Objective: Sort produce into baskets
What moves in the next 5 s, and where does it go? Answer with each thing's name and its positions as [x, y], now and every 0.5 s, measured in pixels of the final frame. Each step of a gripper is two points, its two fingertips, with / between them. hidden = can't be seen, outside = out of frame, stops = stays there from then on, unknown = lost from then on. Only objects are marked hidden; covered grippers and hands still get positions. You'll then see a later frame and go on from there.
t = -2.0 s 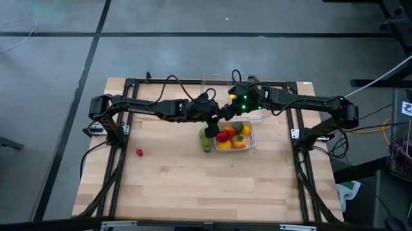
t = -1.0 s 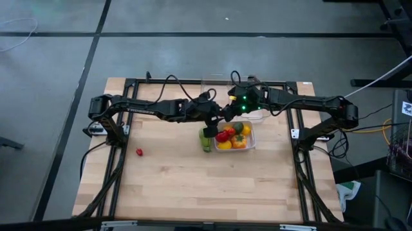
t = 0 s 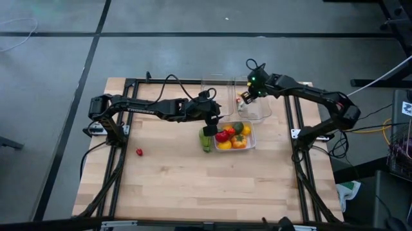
robot's left gripper: [221, 107]/[223, 116] [221, 107]/[223, 116] [221, 107]/[222, 116] [211, 107]/[212, 116] [166, 121]/[167, 130] [144, 140]/[142, 148] [142, 145]/[138, 153] [141, 149]/[137, 157] stops
robot's right gripper: [250, 92]/[253, 90] [253, 100]/[256, 99] [252, 102]/[257, 100] [253, 103]/[257, 100] [253, 103]/[257, 100] [253, 103]/[258, 100] [253, 103]/[258, 100] [253, 103]/[258, 100] [253, 103]/[258, 100] [253, 103]/[258, 100] [250, 105]/[254, 102]

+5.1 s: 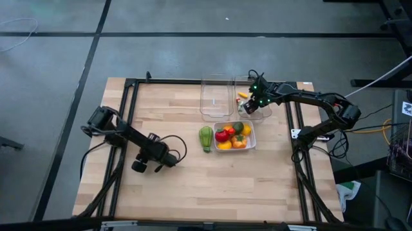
red strawberry: hidden hidden hidden hidden [226, 116] [225, 107] [224, 108] [223, 108] [223, 108] [223, 108] hidden
robot's left gripper: [143, 150]/[140, 155] [160, 148]/[158, 153] [190, 138]/[188, 143] [210, 132]/[209, 137] [228, 115]/[228, 121] [227, 104]/[227, 110] stops
robot's right gripper: [249, 105]/[254, 103] [249, 105]/[254, 103] [249, 105]/[254, 103] [246, 109]/[250, 106] [235, 105]/[238, 103] [232, 104]/[234, 103] [226, 109]/[227, 107] [224, 109]/[225, 108] [223, 109]/[225, 108] [223, 109]/[225, 108] [220, 110]/[223, 111]

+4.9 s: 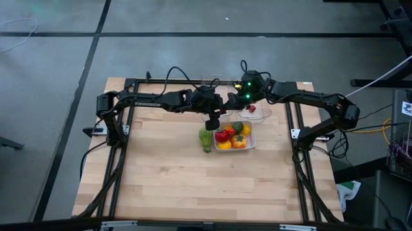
robot's left gripper: [225, 106]/[226, 112] [225, 106]/[225, 112] [225, 106]/[225, 112] [225, 103]/[226, 112] [223, 99]/[224, 108] [222, 103]/[223, 112] [221, 110]/[222, 119] [213, 126]/[213, 135] [205, 141]/[203, 150] [209, 144]/[207, 153] [211, 149]/[207, 157]
robot's right gripper: [221, 110]/[224, 111] [219, 111]/[223, 111] [220, 110]/[223, 111] [221, 109]/[224, 109] [235, 94]/[239, 94] [252, 95]/[256, 93] [254, 103]/[257, 102] stops

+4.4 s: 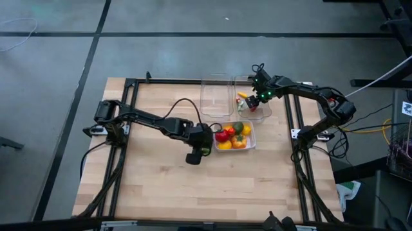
robot's left gripper: [208, 144]/[205, 153] [210, 148]/[207, 156] [210, 149]/[207, 157] [209, 148]/[206, 156] [195, 144]/[193, 152] [192, 139]/[191, 147] [193, 140]/[193, 149] [195, 142]/[195, 147] [194, 142]/[194, 146] [206, 133]/[205, 138] [216, 113]/[217, 118]
robot's right gripper: [252, 103]/[259, 100] [252, 103]/[259, 100] [251, 102]/[258, 99] [251, 102]/[258, 99] [251, 102]/[258, 99] [251, 102]/[258, 99] [251, 102]/[258, 99] [250, 103]/[257, 100] [243, 97]/[250, 95] [232, 98]/[235, 97] [224, 116]/[225, 113]

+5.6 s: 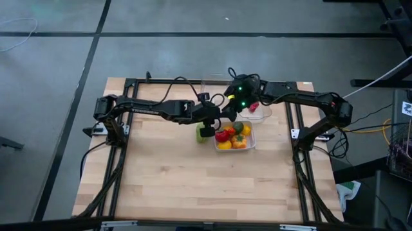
robot's right gripper: [219, 117]/[222, 111] [219, 118]/[222, 113] [219, 118]/[222, 114] [220, 118]/[221, 116] [220, 117]/[220, 116] [220, 115]/[220, 115] [234, 99]/[234, 99] [252, 97]/[252, 97] [253, 102]/[253, 102] [251, 103]/[256, 100] [251, 96]/[257, 91]

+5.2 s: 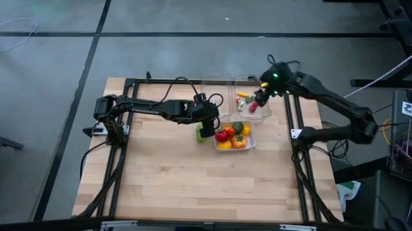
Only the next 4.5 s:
robot's left gripper: [213, 109]/[215, 118] [209, 110]/[213, 119] [209, 111]/[213, 119] [208, 111]/[213, 119] [208, 111]/[213, 119] [209, 111]/[213, 119] [209, 111]/[213, 119] [200, 113]/[207, 119] [196, 116]/[207, 123] [195, 125]/[206, 131]
robot's right gripper: [254, 93]/[259, 87] [258, 107]/[262, 100] [252, 125]/[253, 117] [260, 125]/[262, 117] [262, 125]/[263, 117] [259, 126]/[259, 118] stops

